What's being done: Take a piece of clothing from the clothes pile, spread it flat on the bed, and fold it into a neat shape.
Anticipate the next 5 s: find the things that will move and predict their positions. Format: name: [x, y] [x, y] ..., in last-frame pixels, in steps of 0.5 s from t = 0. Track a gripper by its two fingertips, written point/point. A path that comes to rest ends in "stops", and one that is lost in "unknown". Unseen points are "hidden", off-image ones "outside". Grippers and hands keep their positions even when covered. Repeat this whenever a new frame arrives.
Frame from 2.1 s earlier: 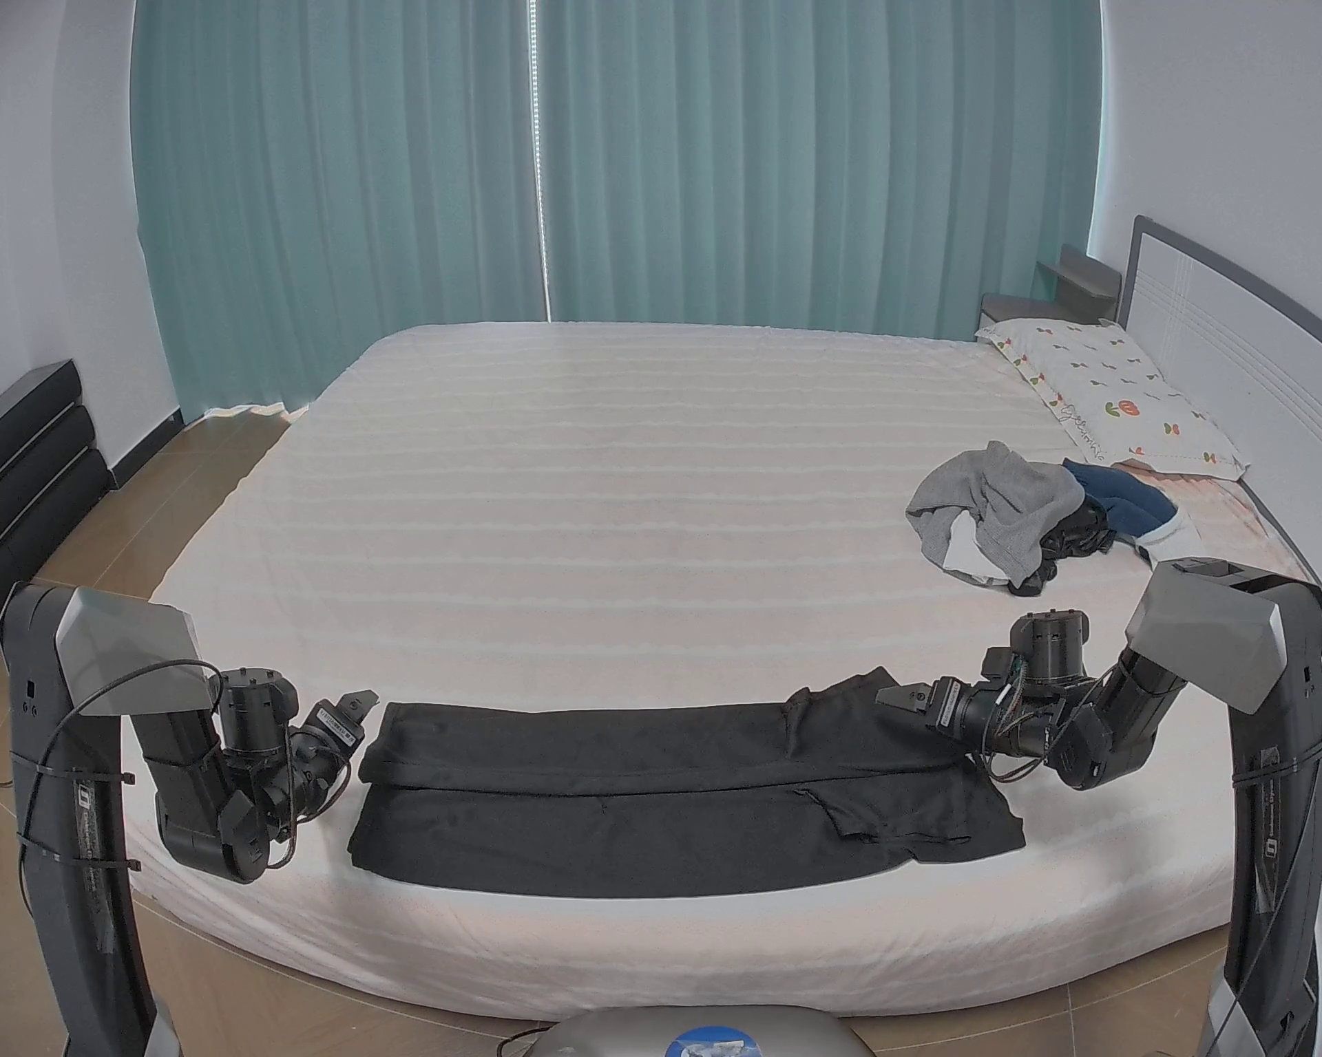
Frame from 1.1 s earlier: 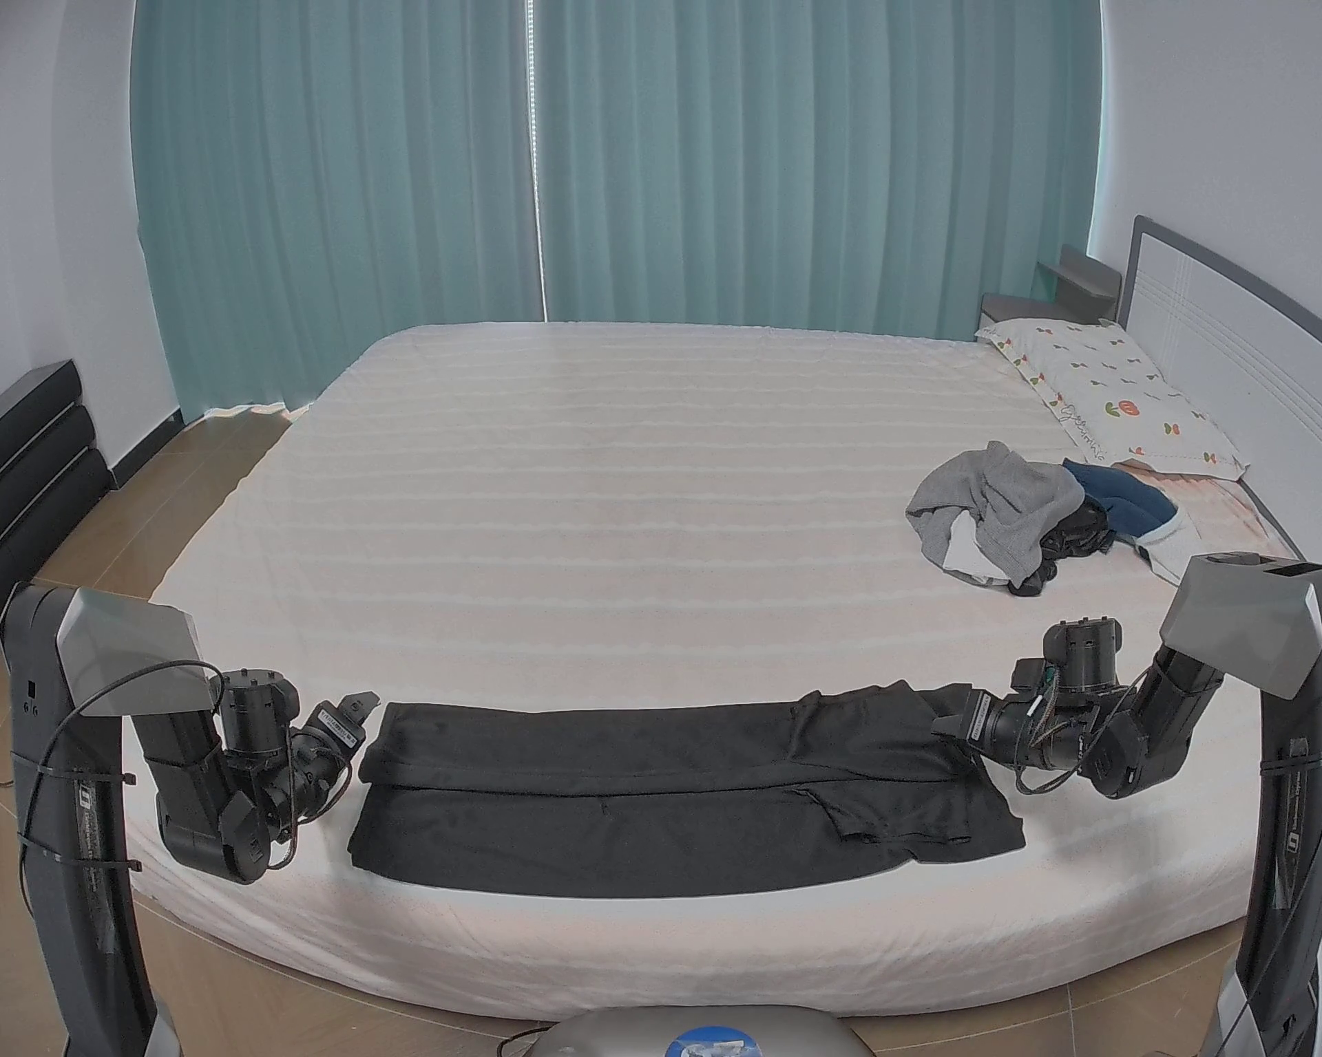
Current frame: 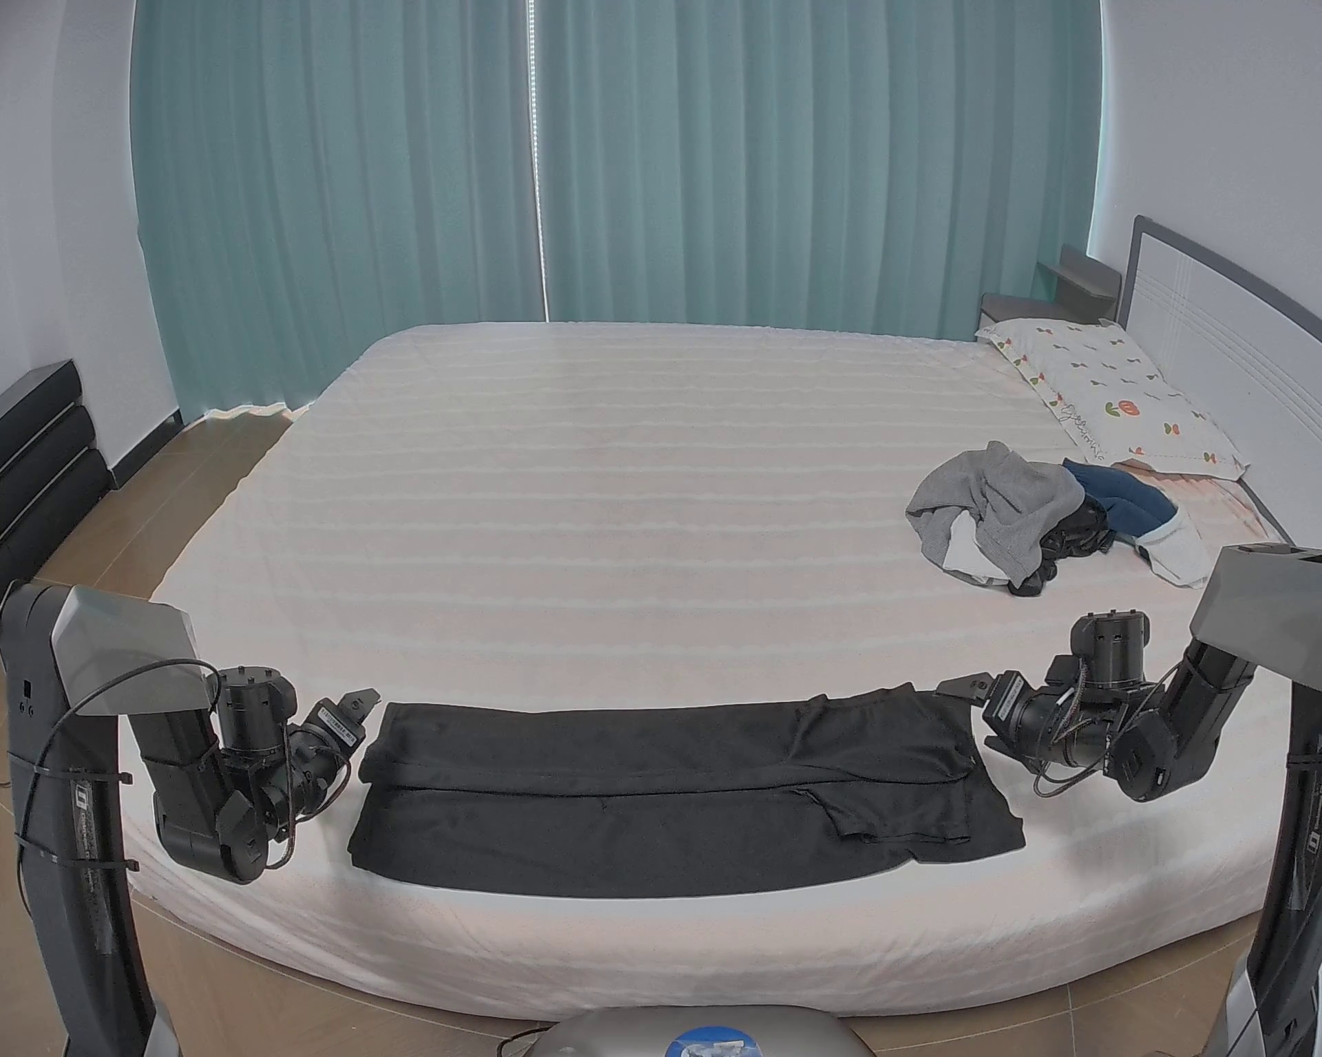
black trousers: [686, 795] [686, 812] [686, 824] [686, 824] [686, 824] [686, 824] [686, 824] [686, 824] [686, 824] [684, 824] [684, 813]
robot's left gripper: [329, 757]/[373, 697] [333, 757]/[379, 697] [344, 766]/[402, 718] [345, 752]/[412, 714] [356, 790]/[429, 766] [366, 806]/[441, 788] [370, 789]/[445, 771] [375, 809]/[451, 794] [409, 808]/[422, 805] [403, 796]/[410, 795] [399, 796]/[406, 795]
robot's right gripper: [944, 679]/[990, 732] [961, 673]/[998, 736] [955, 696]/[991, 756] [953, 705]/[988, 761] [949, 715]/[985, 771] stops

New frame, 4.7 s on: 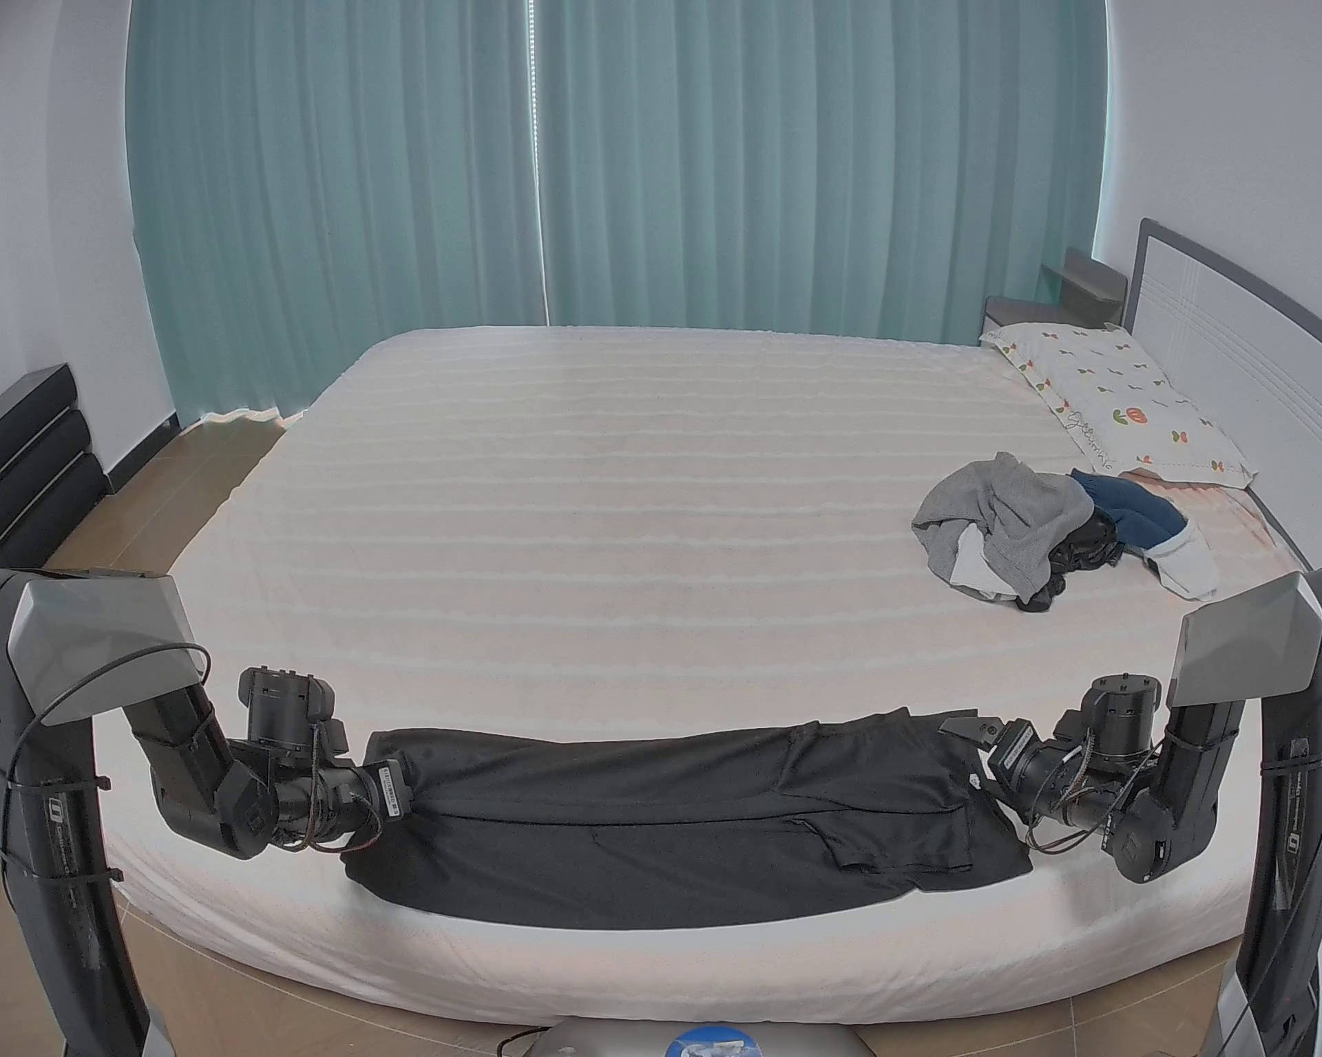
black trousers: [684, 824] [684, 806] [683, 796] [667, 797] [625, 797] [574, 797] [539, 805] [547, 807] [547, 807] [550, 779] [582, 768]
robot's left gripper: [399, 797]/[406, 795] [399, 791]/[406, 789] [411, 759]/[418, 756] [438, 735]/[445, 732] [515, 722]/[524, 719] [599, 726]/[608, 725] [620, 746]/[642, 741] [594, 768]/[692, 731] [495, 798]/[576, 739] [467, 810]/[530, 739] [449, 790]/[504, 715]

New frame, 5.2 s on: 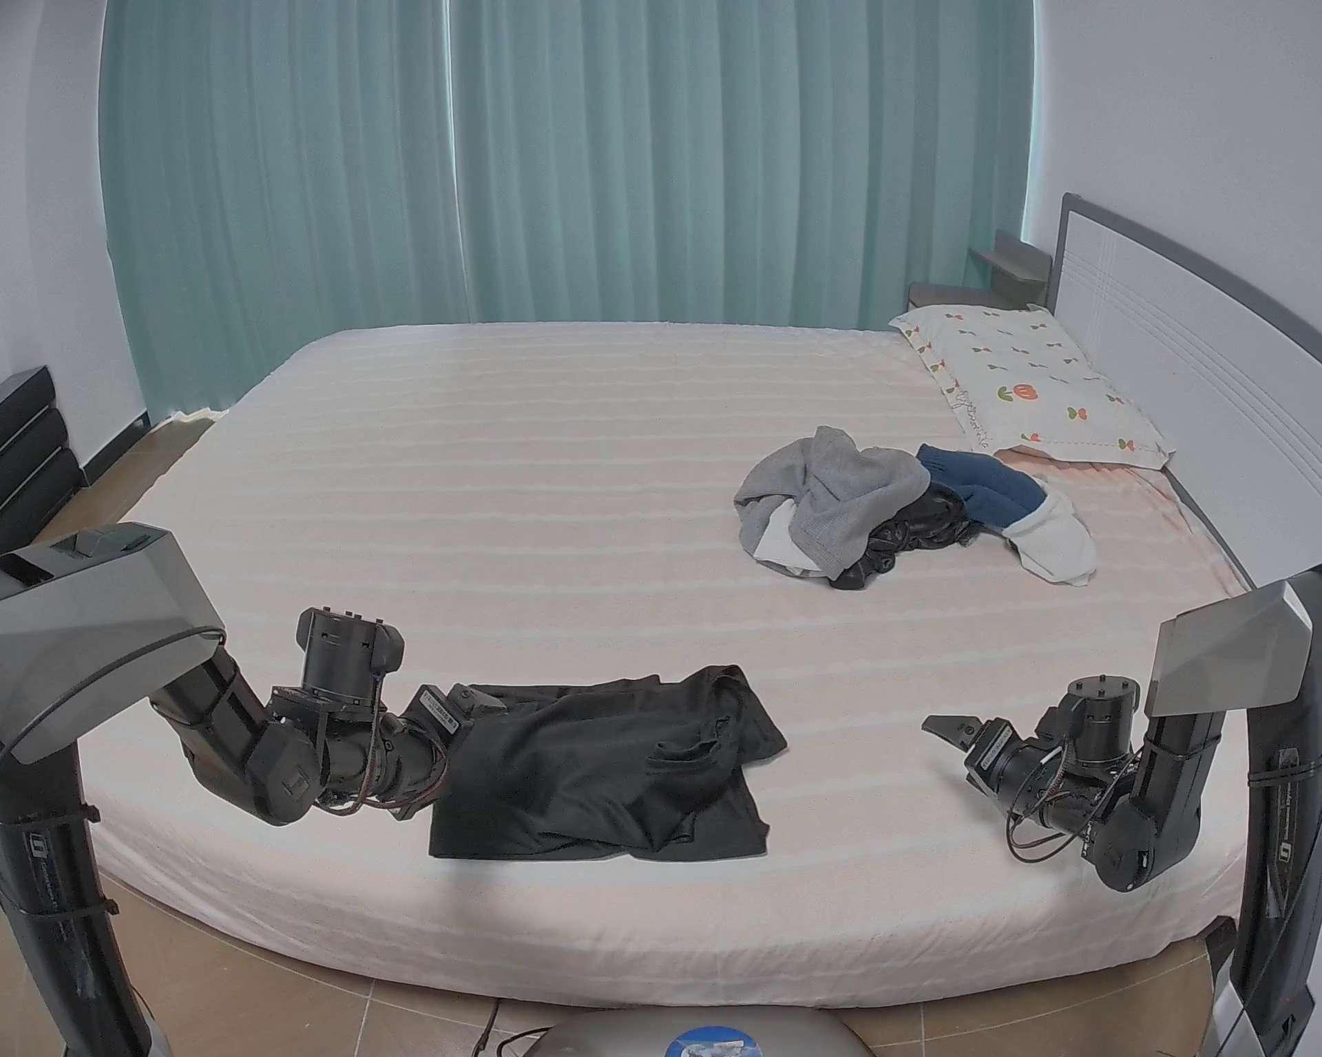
black trousers: [603, 768] [696, 770] [795, 768] [832, 780] [832, 780] [832, 780] [831, 779] [832, 785] [837, 813] stops
robot's right gripper: [929, 714]/[971, 766] [890, 726]/[945, 771] [835, 712]/[913, 743] [868, 721]/[956, 735] [879, 746]/[968, 750] [955, 767]/[1035, 778] [992, 756]/[1060, 771] [970, 670]/[1029, 704] [914, 673]/[964, 715] [953, 700]/[955, 702] [965, 697]/[970, 703]

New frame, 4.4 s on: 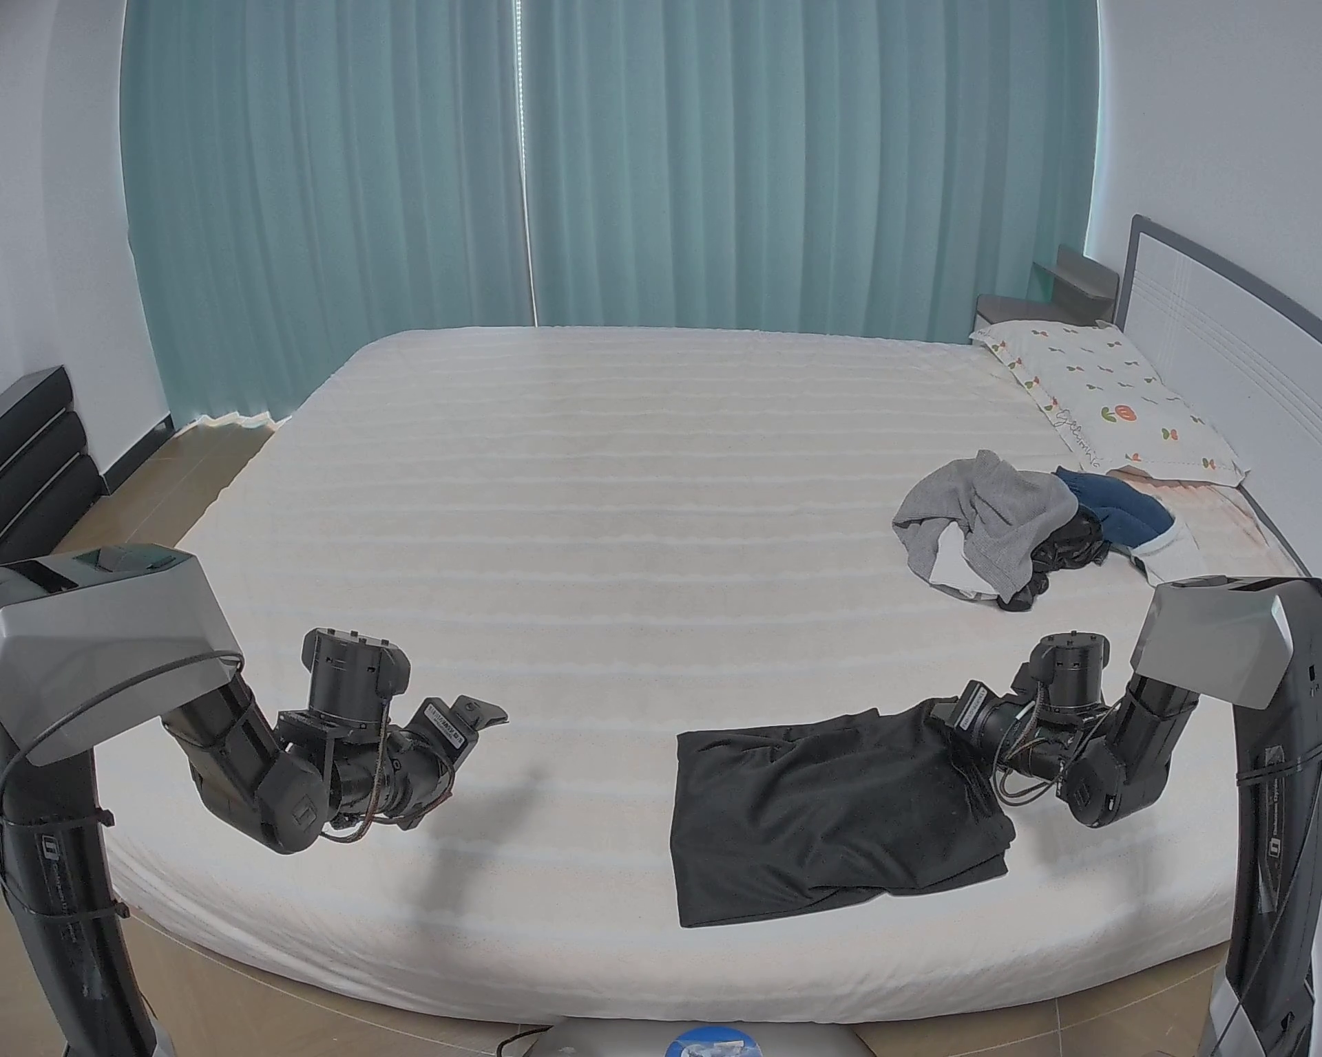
black trousers: [837, 813] [837, 811] [837, 809] [837, 803] [838, 793] [839, 782] [841, 790] [843, 802] stops
robot's right gripper: [944, 701]/[947, 704] [966, 700]/[969, 703] [945, 705]/[988, 747] [959, 739]/[1006, 771] [983, 792]/[986, 793] [1004, 803]/[1007, 803] [981, 780]/[1034, 788] [961, 681]/[1007, 720] [941, 650]/[983, 692] [932, 670]/[975, 711] [931, 676]/[974, 717]

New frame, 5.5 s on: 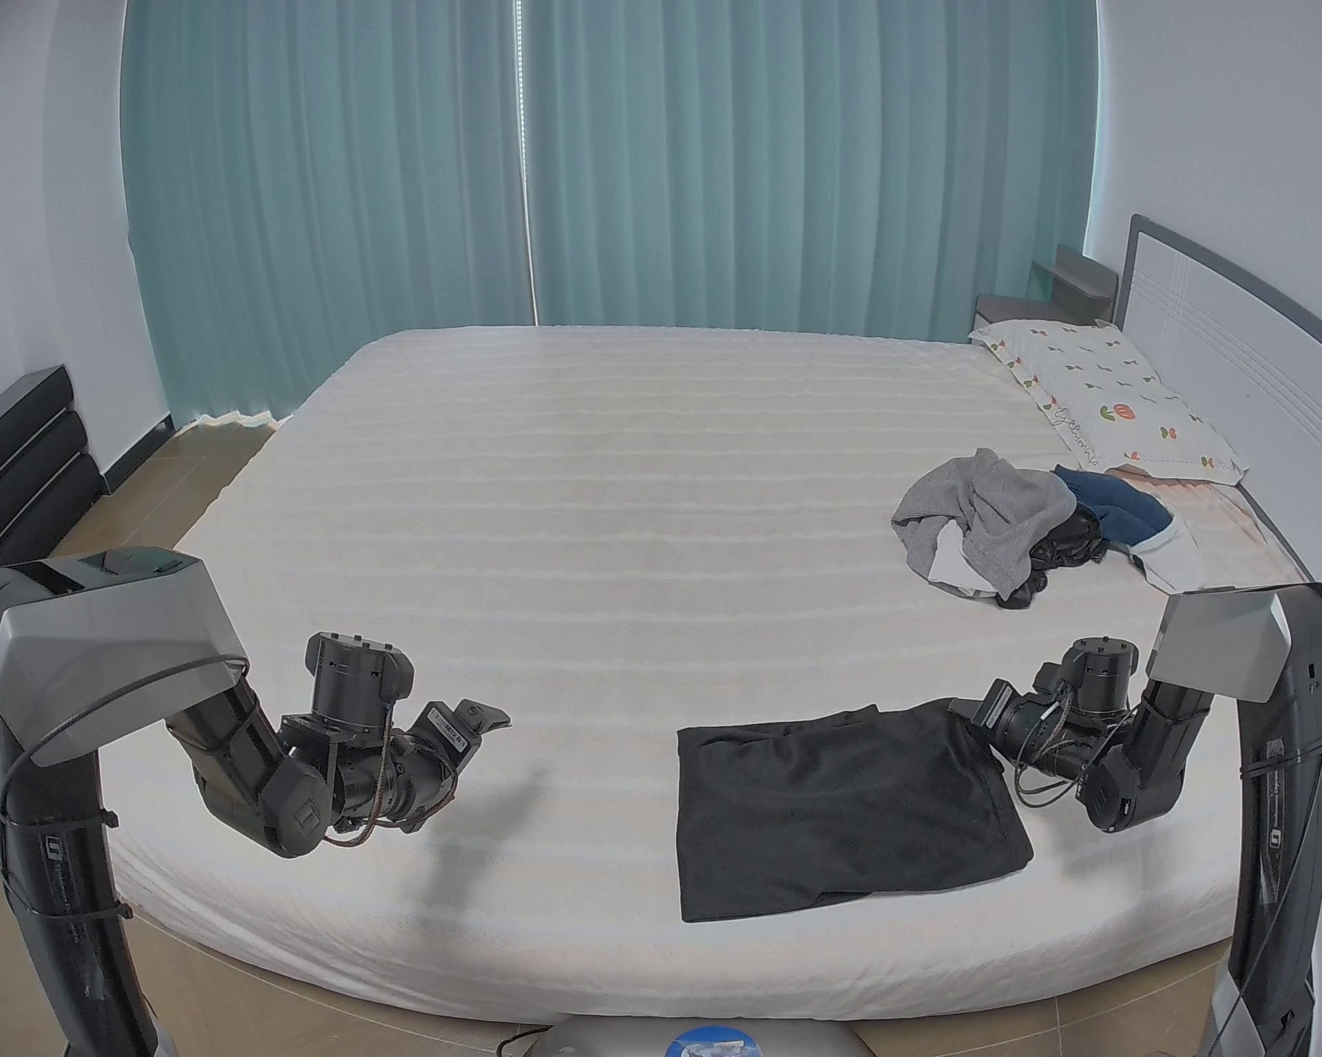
black trousers: [845, 809] [847, 809] [847, 809] [847, 809] [847, 809] [847, 805] [838, 781] [799, 767] [729, 771] [720, 775] [710, 780]
robot's left gripper: [450, 794]/[505, 722] [450, 795]/[505, 723] [450, 795]/[505, 723] [450, 795]/[505, 723] [450, 795]/[504, 723] [451, 792]/[505, 720] [456, 784]/[509, 711] [475, 774]/[530, 701] [476, 779]/[532, 707] [470, 782]/[537, 725] [495, 772]/[568, 739]
robot's right gripper: [958, 695]/[961, 697] [976, 691]/[978, 693] [981, 694]/[983, 696] [983, 697]/[985, 699] [964, 682]/[1001, 722] stops

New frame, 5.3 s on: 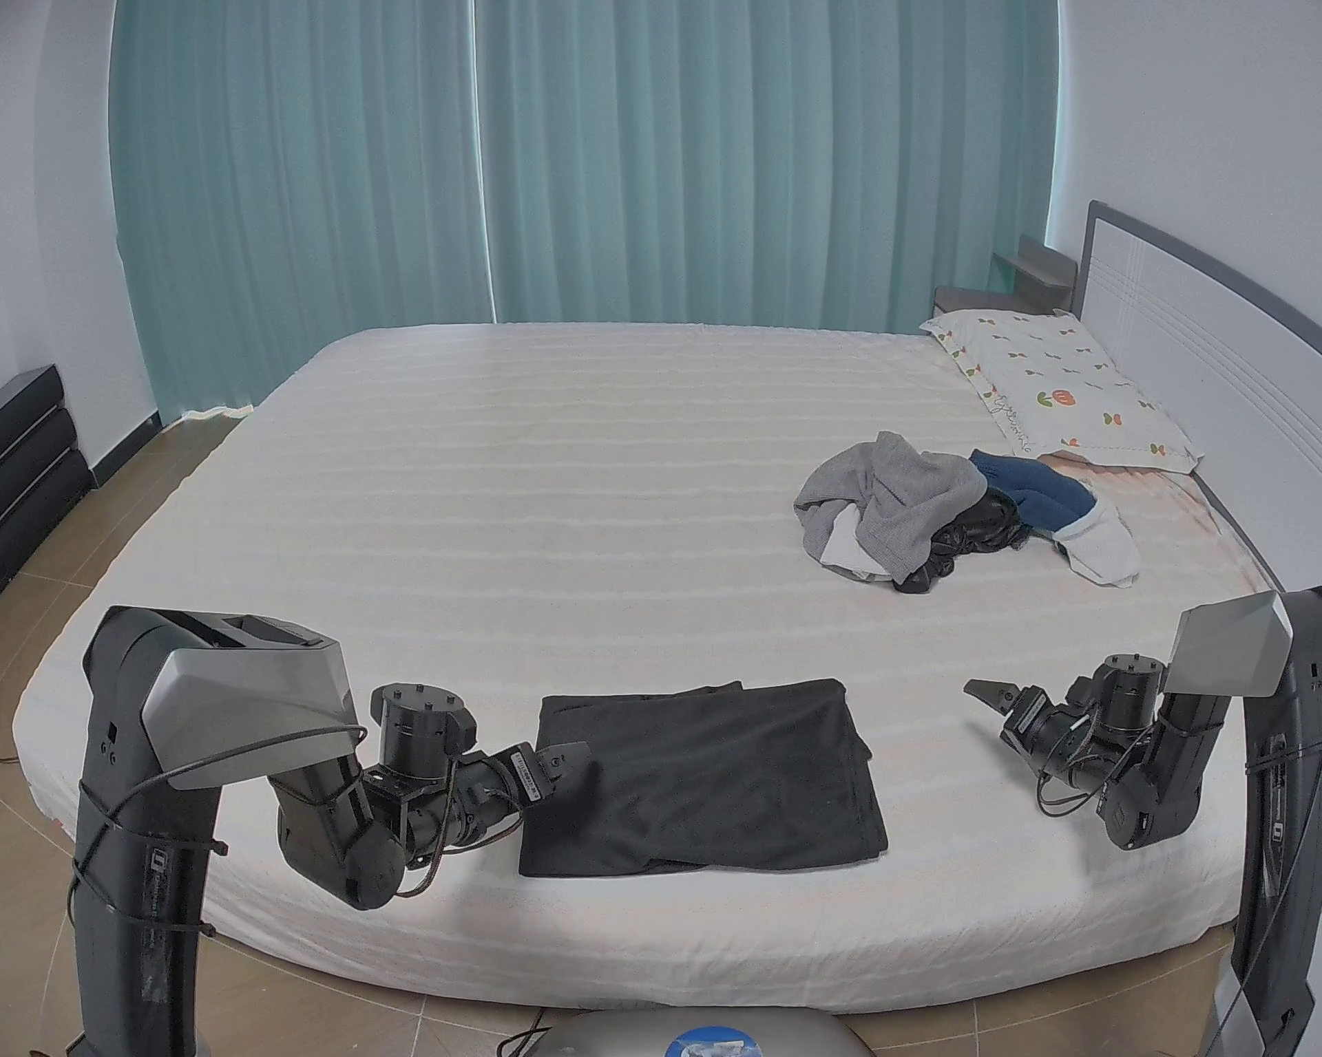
robot's left gripper: [509, 780]/[582, 750] [520, 782]/[593, 753] [550, 769]/[555, 767] [545, 766]/[550, 764] [544, 767]/[549, 765] [541, 765]/[546, 763] [539, 766]/[544, 764] [538, 766]/[543, 764] [532, 766]/[537, 764] [527, 777]/[533, 774] [492, 797]/[564, 758]
robot's right gripper: [971, 679]/[1005, 726] [970, 681]/[1004, 728] [970, 681]/[1004, 728] [969, 682]/[1004, 729] [970, 682]/[1004, 729] [941, 691]/[978, 737] stops

